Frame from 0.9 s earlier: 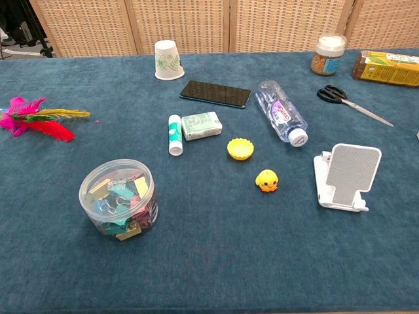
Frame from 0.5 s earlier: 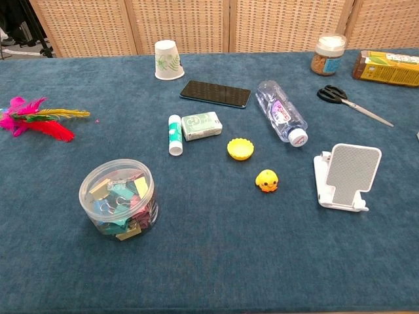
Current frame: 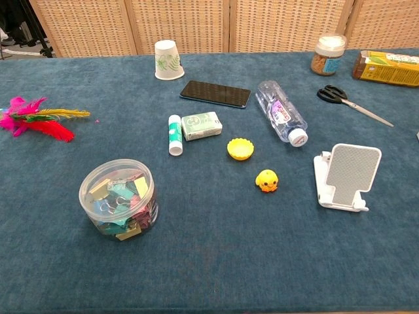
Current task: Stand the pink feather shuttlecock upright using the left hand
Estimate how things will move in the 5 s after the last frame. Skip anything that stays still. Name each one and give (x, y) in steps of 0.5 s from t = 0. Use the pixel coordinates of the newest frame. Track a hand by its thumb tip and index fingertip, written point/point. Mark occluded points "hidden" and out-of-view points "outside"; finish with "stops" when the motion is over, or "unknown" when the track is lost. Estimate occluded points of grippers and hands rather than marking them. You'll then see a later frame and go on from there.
pink feather shuttlecock: (34, 119) (34, 119) (34, 119) (34, 119) (34, 119) (34, 119) (34, 119) (34, 119) (36, 119) (36, 108) (34, 95)
left robot hand: outside outside outside outside (9, 116)/(19, 103) (18, 120)/(28, 107) (29, 122)/(38, 111) (35, 123)/(43, 113) (37, 119)/(44, 113) (28, 91)/(34, 89) (11, 63)/(17, 62)

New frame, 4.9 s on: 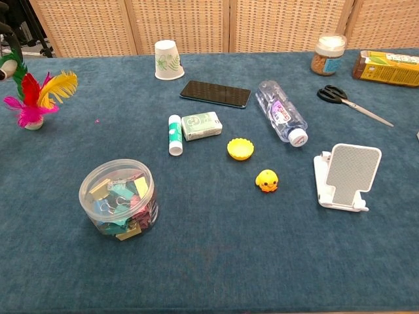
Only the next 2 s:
pink feather shuttlecock: (35, 94) (30, 96) (14, 99) (4, 107) (3, 108)
left robot hand: (14, 63)/(21, 62) (0, 61)/(2, 61) outside outside outside

